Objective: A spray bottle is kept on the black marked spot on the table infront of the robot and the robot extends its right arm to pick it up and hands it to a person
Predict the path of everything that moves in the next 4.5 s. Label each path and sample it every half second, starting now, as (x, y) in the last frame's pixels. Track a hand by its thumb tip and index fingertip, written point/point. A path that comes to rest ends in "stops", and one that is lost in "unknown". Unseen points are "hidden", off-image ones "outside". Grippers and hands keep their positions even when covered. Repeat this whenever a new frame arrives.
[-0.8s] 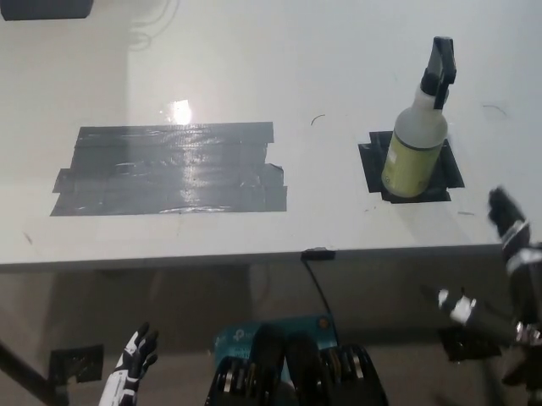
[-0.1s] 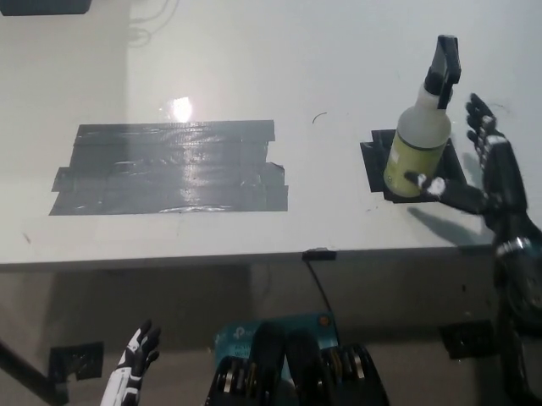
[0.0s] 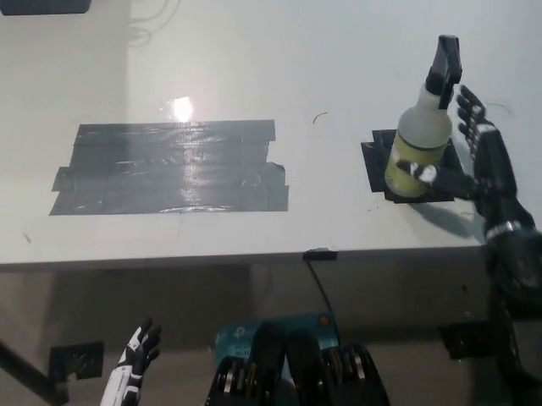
spray bottle with yellow-green label: (423, 131) (417, 124) (411, 106) (403, 80) (355, 95) (302, 136) (303, 131) hidden hidden hidden
left robot hand: (159, 328)/(151, 318) (159, 322)/(151, 313) (160, 316)/(151, 307) (160, 311)/(152, 302) (161, 305)/(153, 297) (162, 301)/(154, 293) (163, 301)/(156, 292) (166, 301)/(158, 292) (170, 302)/(162, 292) (173, 301)/(165, 292)
right robot hand: (397, 163)/(462, 86) (385, 152)/(437, 88) (382, 135)/(435, 100) (373, 105)/(430, 83) (327, 117)/(382, 99) (278, 155)/(325, 146) (296, 144)/(338, 120) (346, 204)/(382, 137) (383, 323)/(420, 241) (381, 356)/(412, 287)
human hand: outside outside outside outside outside (281, 46)/(313, 51) (293, 34)/(316, 44) outside outside outside

